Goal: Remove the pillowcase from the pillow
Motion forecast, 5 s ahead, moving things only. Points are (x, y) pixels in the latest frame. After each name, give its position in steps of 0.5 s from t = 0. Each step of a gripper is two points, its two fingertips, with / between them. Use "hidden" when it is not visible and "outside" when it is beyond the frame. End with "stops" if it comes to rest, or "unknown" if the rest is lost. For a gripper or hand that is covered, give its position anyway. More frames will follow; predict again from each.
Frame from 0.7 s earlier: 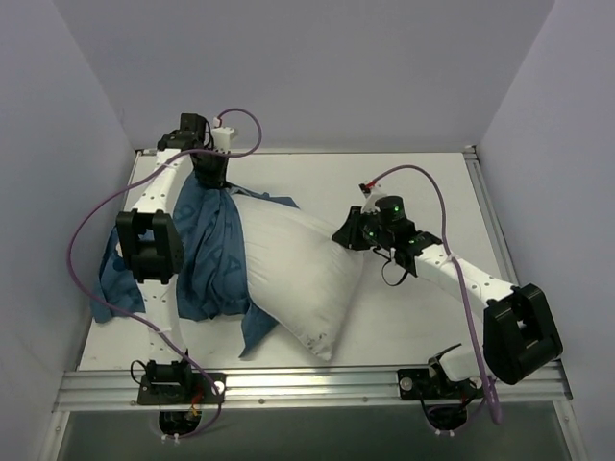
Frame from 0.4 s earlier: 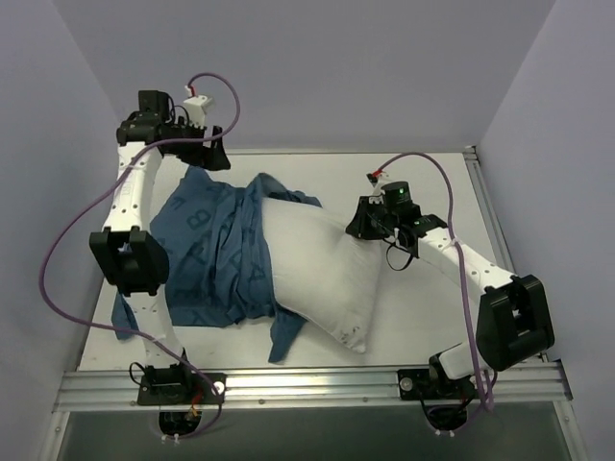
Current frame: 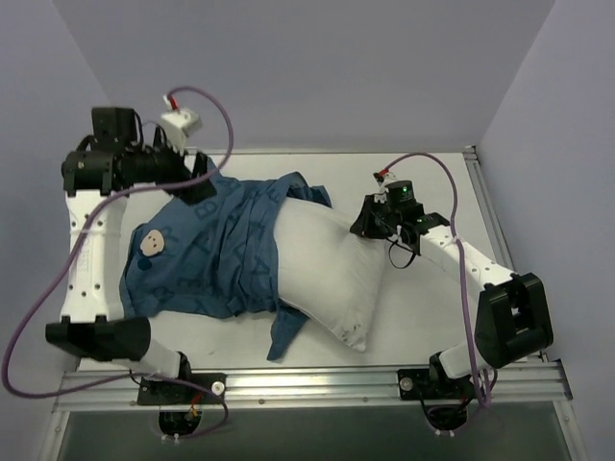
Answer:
white pillow: (287, 261) (287, 260) (298, 249) (300, 246) (291, 250) (293, 246) (321, 224) (330, 217) (331, 215) (340, 210) (354, 206)
blue patterned pillowcase: (220, 252) (222, 247) (232, 233) (218, 229) (215, 228) (225, 225) (254, 221) (262, 220) (258, 213) (248, 191) (216, 187)
robot's left gripper: (194, 175)/(219, 193) (207, 268)/(227, 286) (182, 256)/(182, 256) (174, 247)/(174, 247) (190, 242)/(190, 242) (190, 244)/(190, 244) (155, 228)/(181, 239) (187, 268)/(208, 281) (173, 255)/(173, 255) (106, 157)/(106, 157) (53, 108)/(53, 108)
robot's right gripper: (353, 229)/(354, 229) (352, 229)/(353, 230) (366, 223)/(368, 223) (365, 206)/(378, 208) (286, 220)/(300, 213) (297, 256)/(297, 256) (356, 226)/(356, 226) (354, 227)/(354, 227) (356, 229)/(356, 229) (365, 224)/(365, 224) (370, 221)/(370, 221)

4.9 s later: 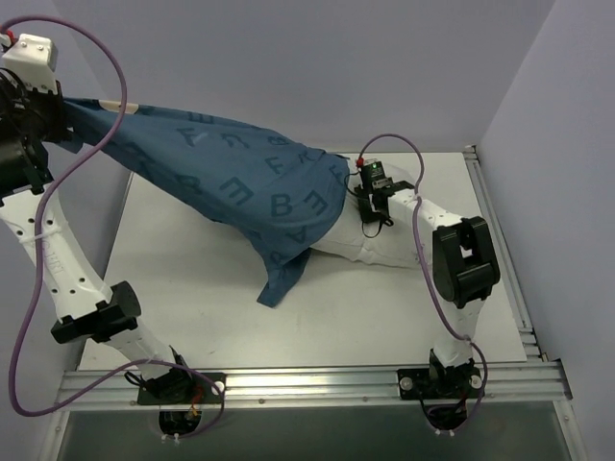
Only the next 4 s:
white pillow: (350, 206) (367, 203) (385, 200) (386, 198) (379, 197) (375, 196) stops
blue patterned pillowcase: (229, 181) (179, 205) (129, 230) (130, 237) (167, 249) (183, 259) stops
robot's left gripper: (59, 110)/(59, 110) outside outside (100, 88)/(100, 88) (149, 205)/(179, 212) (133, 221)/(167, 229) (115, 273)/(155, 279) (102, 295)/(145, 294) (100, 298)/(142, 296)
robot's right gripper: (369, 221)/(369, 221) (385, 217)/(385, 217) (440, 216)/(440, 216) (428, 215)/(428, 215) (411, 212)/(411, 212) (415, 208)/(416, 208) (419, 218)/(455, 226) (413, 244)/(444, 252) (412, 242)/(443, 251)

